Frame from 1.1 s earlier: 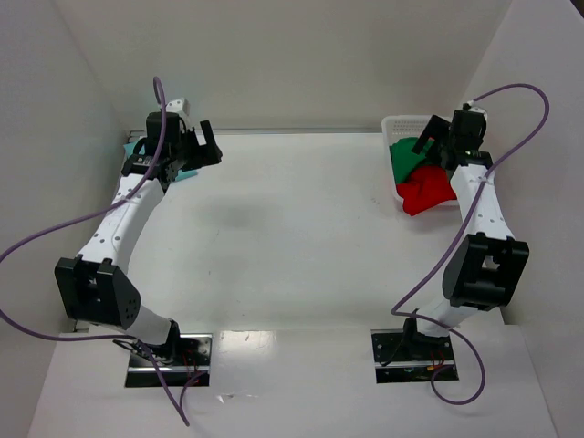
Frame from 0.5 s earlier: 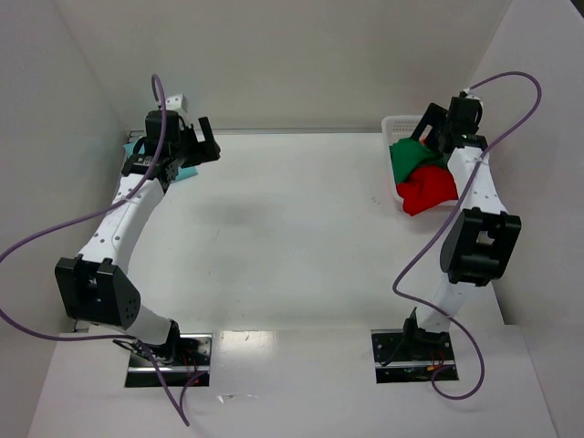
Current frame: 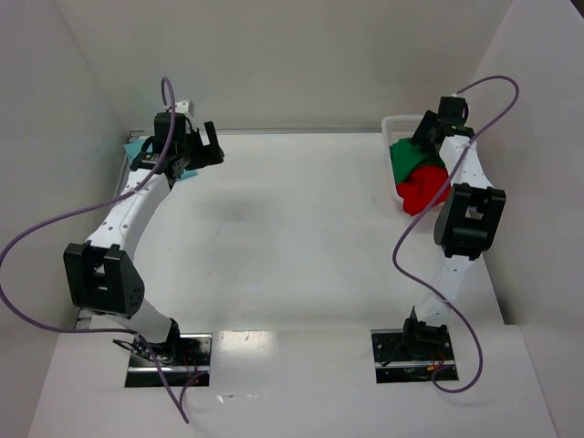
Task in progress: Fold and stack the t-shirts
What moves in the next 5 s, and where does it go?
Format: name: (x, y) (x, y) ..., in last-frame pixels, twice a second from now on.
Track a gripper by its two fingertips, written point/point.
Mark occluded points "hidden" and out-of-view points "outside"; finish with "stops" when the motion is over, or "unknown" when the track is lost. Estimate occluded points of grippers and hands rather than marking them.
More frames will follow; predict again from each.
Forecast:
green t-shirt: (417, 158) (417, 158) (417, 158) (414, 157) (412, 152) (406, 121) (339, 137) (321, 159) (314, 153) (265, 135) (281, 152)
red t-shirt: (426, 189) (426, 189) (426, 189) (426, 188) (424, 185) (446, 179) (433, 175) (433, 175) (433, 175) (435, 173) (439, 173)
robot's left gripper: (194, 159)/(222, 153) (214, 158)/(239, 157) (235, 153)/(259, 159) (226, 158)/(252, 162) (236, 167)/(259, 170) (265, 158)/(284, 165) (296, 153)/(309, 164) (312, 155)/(325, 166) (312, 146)/(312, 146) (272, 100)/(272, 100) (280, 116)/(280, 116)
robot's right gripper: (415, 144)/(433, 153) (433, 125)/(433, 125) (423, 115)/(447, 125) (417, 155)/(425, 158) (425, 140)/(425, 140) (420, 78)/(420, 78) (355, 87)/(355, 87) (327, 120)/(327, 120) (334, 120)/(337, 120) (340, 120)/(357, 124) (309, 145)/(333, 147)

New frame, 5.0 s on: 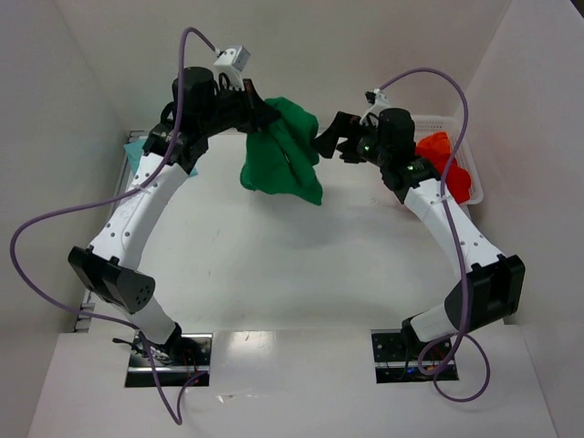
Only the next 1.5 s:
green t-shirt: (282, 151) (271, 163) (274, 166) (278, 169)
robot's right gripper: (311, 143)/(335, 146) (303, 147)/(324, 146) (289, 151)/(306, 146) (300, 126)/(300, 126)

